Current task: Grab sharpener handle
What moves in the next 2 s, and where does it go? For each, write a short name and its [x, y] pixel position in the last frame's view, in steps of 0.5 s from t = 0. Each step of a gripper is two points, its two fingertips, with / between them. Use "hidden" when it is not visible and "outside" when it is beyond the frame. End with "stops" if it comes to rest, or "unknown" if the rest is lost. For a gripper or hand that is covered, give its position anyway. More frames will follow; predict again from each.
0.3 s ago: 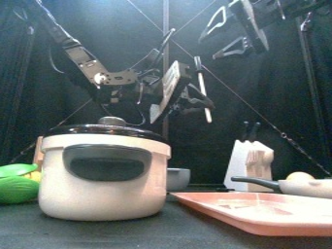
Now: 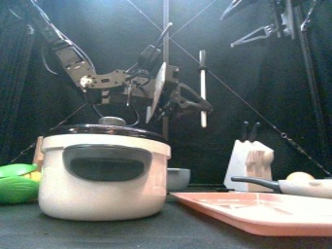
knife sharpener with white rod and black handle: [203, 87] [213, 102] stops
left gripper: [212, 108]/[209, 110] [210, 131]/[207, 134] [211, 130]/[208, 133] stops
right gripper: [221, 20]/[231, 46] [231, 42]/[243, 69] [230, 54]/[242, 71] [229, 67]/[240, 73] [228, 74]/[240, 74]

